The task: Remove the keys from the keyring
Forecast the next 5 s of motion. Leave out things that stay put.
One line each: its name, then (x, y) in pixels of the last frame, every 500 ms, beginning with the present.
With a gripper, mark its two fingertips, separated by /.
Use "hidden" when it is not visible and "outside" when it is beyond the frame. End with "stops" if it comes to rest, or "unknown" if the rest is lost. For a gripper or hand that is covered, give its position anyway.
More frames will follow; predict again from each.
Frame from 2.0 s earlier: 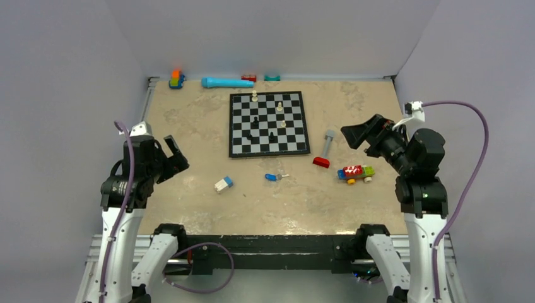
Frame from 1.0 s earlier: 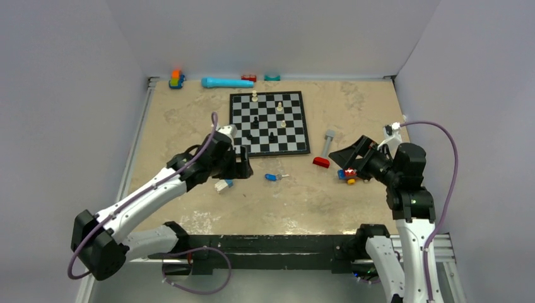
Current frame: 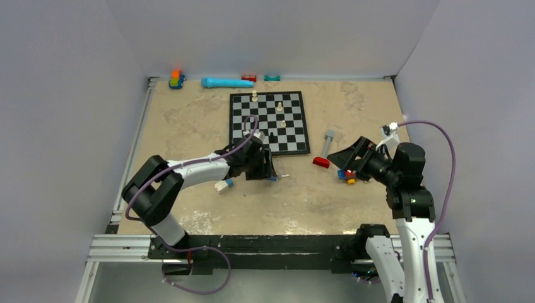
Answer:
keyring with key and blue tag: (275, 177) (275, 177) (275, 176) (271, 167) (262, 153) (248, 144) (226, 139) (200, 148) (194, 148) stops
robot's left gripper: (262, 177)/(275, 176) (266, 177)/(275, 176) (273, 175)/(273, 175) (269, 160)/(269, 160) (254, 152)/(254, 152) (245, 139)/(245, 139) (222, 135)/(222, 135) (190, 148)/(190, 148) stops
robot's right gripper: (329, 156)/(343, 162) (328, 157)/(343, 164) (328, 158)/(343, 165) (328, 155)/(341, 160) (330, 153)/(337, 145) (344, 105)/(355, 95) (268, 96)/(284, 92) (225, 132)/(238, 120) (204, 141)/(216, 128) (199, 147)/(207, 135) (197, 148)/(203, 138)

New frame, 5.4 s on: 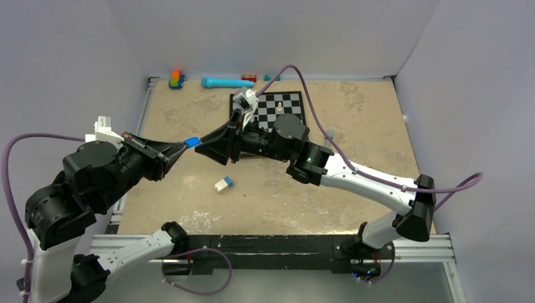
keyring with key and blue tag: (194, 143) (193, 143) (193, 143) (192, 144) (196, 152) (211, 163) (233, 168) (247, 172) stops
robot's left gripper: (186, 144)/(186, 144) (186, 142)/(186, 142) (186, 142)/(186, 142) (184, 143)/(184, 143) (180, 152)/(183, 140) (178, 152)/(192, 147) (215, 152)/(225, 164) (236, 147)/(243, 158) (239, 149)/(244, 157) (240, 156)/(244, 164) (242, 160)/(243, 163)
robot's right gripper: (195, 148)/(200, 140) (196, 148)/(199, 142) (196, 146)/(198, 142) (197, 145)/(197, 144) (196, 146)/(197, 145) (211, 155)/(211, 154) (242, 161)/(242, 160) stops

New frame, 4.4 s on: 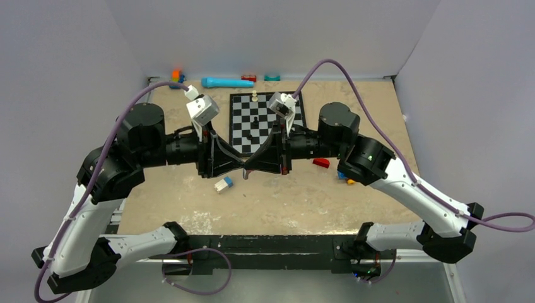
keyring with key and blue tag: (246, 172) (244, 171) (243, 170) (242, 170) (240, 170) (238, 171) (237, 170) (237, 168) stops
robot's left gripper: (240, 155)/(244, 163) (241, 159)/(243, 164) (240, 162)/(240, 162) (241, 160)/(241, 160) (240, 159)/(240, 159) (237, 161)/(237, 161) (235, 160)/(235, 160) (233, 157)/(233, 157) stops
robot's right gripper: (245, 164)/(245, 164) (244, 164)/(244, 163) (242, 163)/(242, 163) (243, 162)/(243, 161) (242, 161)/(242, 160) (238, 165)/(241, 153) (238, 161)/(240, 148) (246, 160)/(246, 149) (239, 155)/(240, 149) (239, 156)/(239, 150) (236, 155)/(236, 151)

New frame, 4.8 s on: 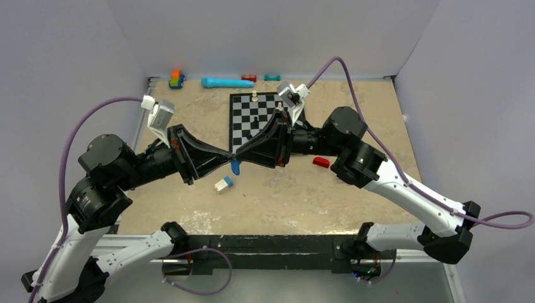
keyring with key and blue tag: (236, 166) (235, 165) (235, 164) (235, 163) (234, 160) (232, 156) (231, 154) stops
robot's left gripper: (233, 155)/(233, 155) (234, 154)/(234, 154) (234, 151)/(234, 151) (233, 150)/(234, 150) (231, 147)/(231, 147) (229, 143)/(230, 143) (229, 142)/(229, 142) (228, 141)/(228, 142) (225, 139)/(225, 139) stops
robot's right gripper: (237, 155)/(237, 151) (236, 154)/(236, 151) (238, 155)/(238, 151) (238, 152)/(238, 152) (236, 150)/(236, 150) (234, 152)/(233, 146) (234, 150)/(234, 146) (234, 149)/(234, 147) (234, 147)/(234, 147) (233, 146)/(233, 146) (229, 147)/(229, 147)

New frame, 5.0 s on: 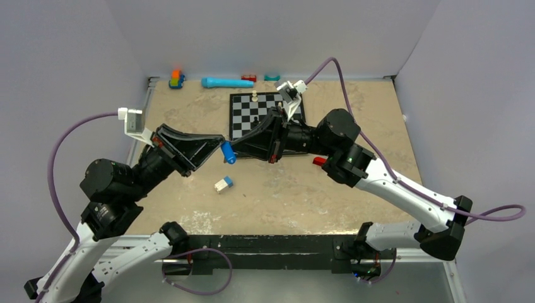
keyring with key and blue tag: (228, 151) (231, 158) (235, 164) (237, 166) (239, 167) (240, 167) (240, 167) (239, 167) (237, 167) (236, 165) (235, 162)
robot's left gripper: (223, 135)/(224, 136) (211, 136)/(219, 147) (201, 145)/(209, 160) (225, 142)/(232, 152) (233, 150)/(238, 158) (233, 151)/(238, 160) (239, 150)/(242, 156) (238, 155)/(238, 155) (238, 156)/(238, 156) (235, 152)/(236, 152) (235, 148)/(235, 148)
robot's right gripper: (229, 147)/(229, 147) (232, 152)/(232, 152) (240, 159)/(240, 159) (245, 164)/(245, 164) (248, 162)/(248, 162) (247, 163)/(247, 163) (244, 163)/(244, 163) (244, 163)/(244, 163) (242, 163)/(242, 162) (241, 160)/(241, 160) (241, 158)/(241, 158)

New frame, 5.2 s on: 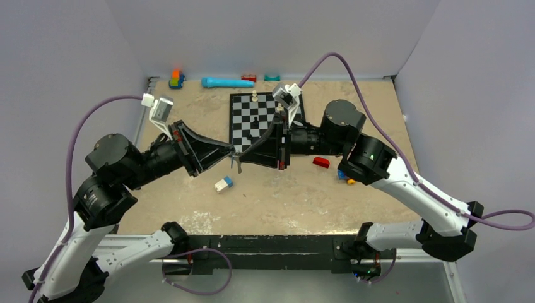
keyring with key and blue tag: (235, 161) (234, 157) (232, 155) (234, 155) (226, 153) (224, 153) (224, 153) (224, 153) (227, 154) (231, 159) (232, 160)
robot's left gripper: (234, 146)/(234, 146) (232, 141)/(232, 141) (231, 138)/(231, 138) (229, 139)/(229, 139) (227, 139)/(227, 139) (225, 139)/(225, 139) (225, 137)/(225, 137) (224, 136)/(224, 136) (212, 132)/(223, 140) (224, 132)/(235, 145) (232, 143)/(236, 149)
robot's right gripper: (240, 157)/(240, 157) (239, 153)/(239, 153) (237, 153)/(239, 149) (235, 152)/(237, 145) (230, 149)/(232, 143) (229, 150)/(232, 141) (227, 147)/(229, 141) (227, 146)/(227, 145) (233, 149)/(233, 149) (234, 155)/(234, 155) (235, 155)/(235, 155)

